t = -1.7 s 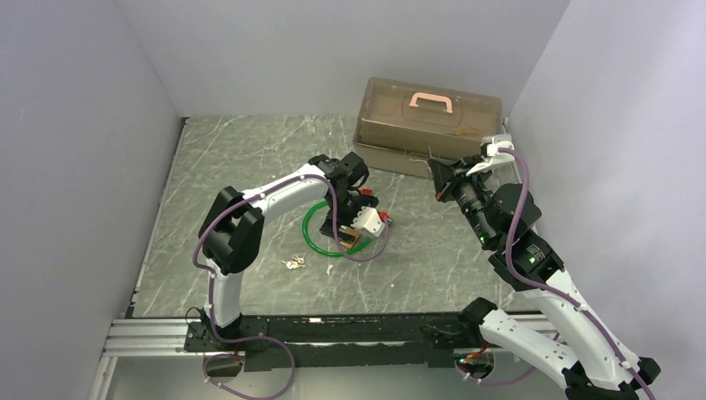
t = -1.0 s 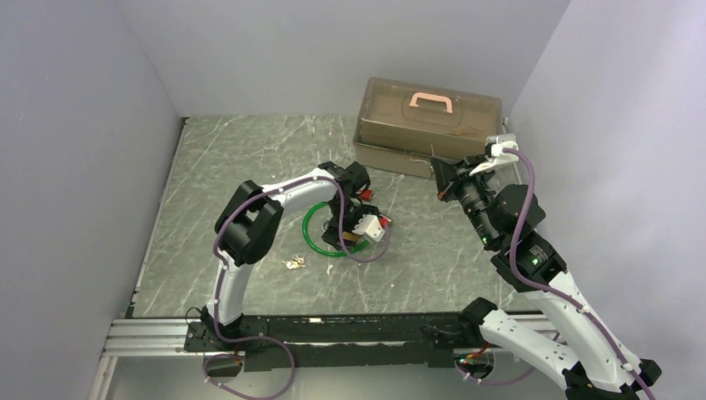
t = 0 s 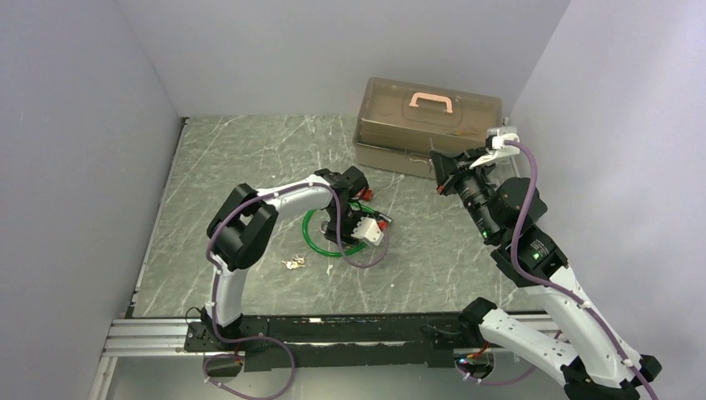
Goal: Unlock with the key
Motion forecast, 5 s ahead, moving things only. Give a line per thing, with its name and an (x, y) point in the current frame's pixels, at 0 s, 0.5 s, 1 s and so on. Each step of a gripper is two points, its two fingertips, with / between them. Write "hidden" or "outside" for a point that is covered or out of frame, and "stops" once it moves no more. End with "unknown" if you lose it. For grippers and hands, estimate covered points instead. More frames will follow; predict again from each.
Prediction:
brass padlock: (343, 235) (322, 223) (301, 211) (294, 204) (294, 197) stops
steel padlock keys on a ring: (430, 154) (403, 180) (376, 207) (358, 219) (344, 220) (332, 218) (327, 217) (327, 218) (326, 217) stops
robot's left gripper: (351, 231)/(342, 246) (324, 192)/(315, 213) (301, 194)/(297, 218) (303, 194)/(299, 217) (303, 182)/(300, 204) stops
robot's right gripper: (432, 150)/(433, 150) (418, 154)/(418, 154) (364, 194)/(365, 194) (358, 214)/(358, 213) (343, 213)/(343, 213) (331, 211)/(331, 211) (325, 213)/(325, 213) (325, 212)/(325, 211) (324, 210)/(324, 210) (321, 208)/(321, 208) (318, 208)/(318, 208)

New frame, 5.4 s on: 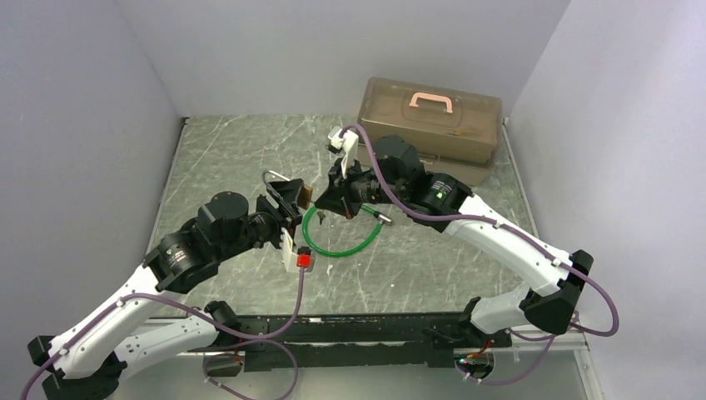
brass padlock: (292, 190) (290, 189) (290, 193) (294, 193) (295, 196) (309, 216) (308, 229) (305, 235) (306, 239) (308, 228) (306, 231)
steel padlock keys on a ring: (318, 212) (310, 206) (311, 207) hidden hidden (334, 231) hidden hidden hidden (329, 228) (327, 233)
robot's left gripper: (302, 184)/(299, 202) (300, 183)/(297, 202) (299, 186)/(297, 205) (306, 188)/(304, 207) (304, 189)/(302, 208) (309, 191)/(309, 235) (307, 223)/(305, 261) (311, 244)/(310, 251) (309, 242)/(309, 248) (312, 231)/(312, 237) (310, 237)/(309, 243)
robot's right gripper: (315, 204)/(315, 203) (309, 202)/(309, 201) (299, 213)/(307, 201) (302, 209)/(316, 188) (301, 200)/(302, 198) (316, 221)/(317, 218) (315, 233)/(316, 229) (308, 242)/(309, 237) (324, 222)/(330, 206) (337, 219)/(343, 208) (343, 221)/(350, 196)

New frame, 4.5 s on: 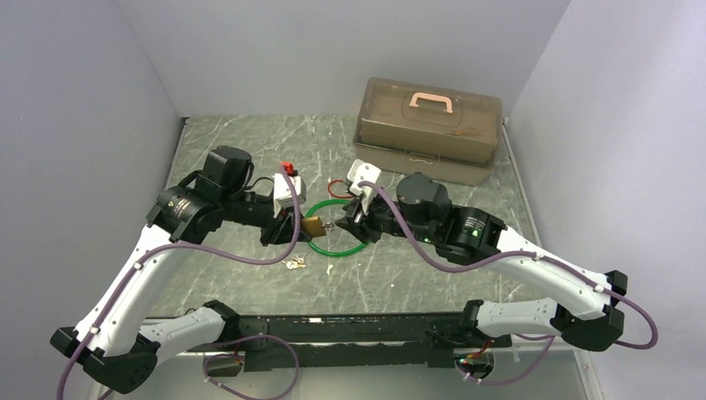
brass padlock: (308, 228) (306, 231) (304, 232) (304, 231) (304, 230) (303, 231) (294, 231) (281, 221) (278, 216) (276, 212) (287, 212)
steel padlock keys on a ring: (329, 228) (327, 233) (327, 235) (327, 235) (327, 235) (324, 237) (315, 235) (306, 227) (300, 219) (299, 215) (306, 213)
robot's left gripper: (312, 232)/(312, 238) (310, 237)/(309, 243) (309, 236)/(309, 243) (309, 235)/(309, 242) (309, 235)/(309, 241) (307, 235)/(307, 242) (298, 240)/(298, 246) (287, 225)/(287, 232) (280, 213)/(281, 221) (279, 206)/(279, 213) (295, 213)/(295, 220)
robot's right gripper: (337, 221)/(343, 208) (341, 223)/(347, 199) (330, 232)/(331, 214) (327, 230)/(328, 215) (325, 226)/(325, 220) (322, 227)/(322, 227) (310, 232)/(310, 232) (301, 219)/(301, 219) (297, 211)/(297, 211) (297, 208)/(297, 207) (321, 206)/(326, 184)

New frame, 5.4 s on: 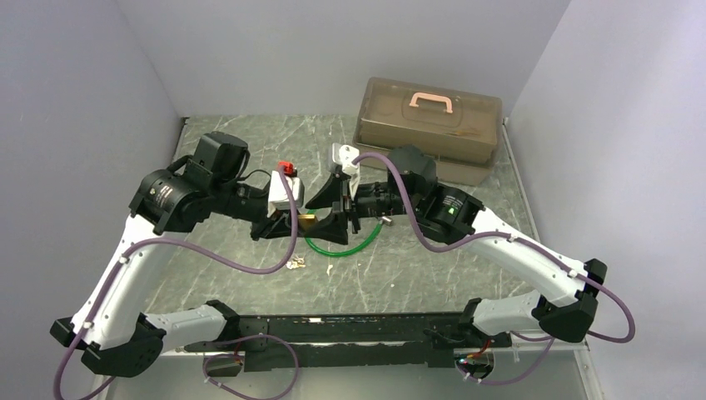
brass padlock: (300, 221) (297, 222) (310, 216) (310, 218) (319, 212) (334, 207) (353, 226) (375, 260) (382, 263) (391, 264) (393, 266)
steel padlock keys on a ring: hidden hidden hidden (335, 228) (342, 218) (353, 212) (371, 230) (392, 263) (399, 268) (407, 275) (409, 279)
robot's left gripper: (306, 227)/(305, 233) (306, 220)/(304, 242) (285, 207)/(288, 241) (283, 206)/(285, 236) (288, 216)/(288, 217) (300, 209)/(298, 227) (293, 204)/(294, 236) (255, 200)/(268, 236) (237, 208)/(255, 237) (243, 208)/(259, 238) (243, 206)/(260, 236)
robot's right gripper: (304, 232)/(306, 207) (304, 222)/(304, 219) (317, 213)/(318, 210) (316, 216)/(317, 213) (322, 207)/(324, 204) (344, 197)/(346, 197) (358, 213)/(360, 213) (381, 252)/(383, 252) (390, 257)/(392, 258) (402, 260)/(404, 261) (402, 261)/(412, 266)

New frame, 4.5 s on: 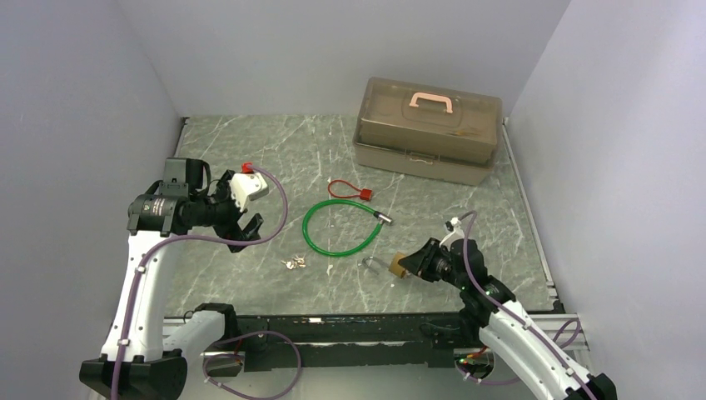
robot's left gripper: (243, 208)/(260, 238) (243, 206)/(260, 236) (243, 205)/(261, 234) (245, 215)/(262, 241) (231, 214)/(252, 235) (219, 215)/(243, 232) (222, 223)/(245, 241) stops
robot's right gripper: (401, 261)/(404, 262) (403, 260)/(413, 266) (401, 236)/(417, 243) (339, 210)/(357, 207) (304, 239)/(319, 230) (287, 269)/(297, 259) (291, 266)/(295, 261) (290, 261)/(290, 261) (285, 264)/(292, 256) (286, 264)/(288, 262) (288, 262)/(288, 262)

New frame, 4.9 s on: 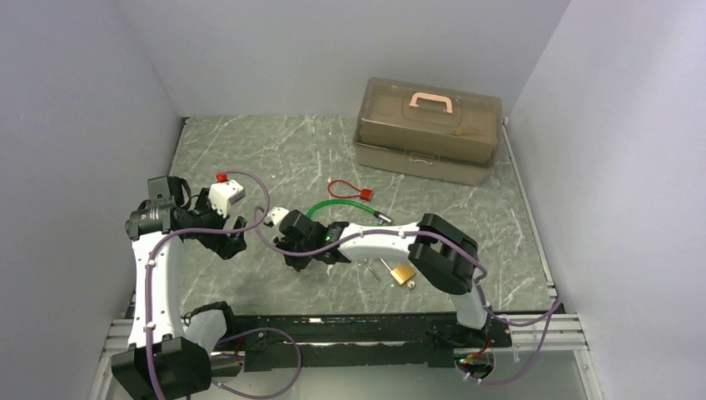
small shiny keys: hidden hidden hidden (275, 260) (279, 260) (277, 254) (279, 250) (282, 247) stops
robot's left gripper: (223, 226)/(246, 246) (237, 229)/(254, 252) (252, 238)/(260, 268) (266, 244)/(268, 265) (271, 242)/(272, 268) (280, 241)/(279, 266) (280, 250)/(280, 267) (281, 247)/(281, 268) (281, 241)/(282, 259) (282, 247)/(282, 252) (281, 248)/(281, 248)
robot's right gripper: (288, 263)/(288, 263) (283, 255)/(283, 255) (274, 254)/(274, 254) (274, 259)/(274, 258) (279, 255)/(279, 255) (272, 248)/(272, 248) (280, 245)/(280, 245) (282, 240)/(282, 240) stops

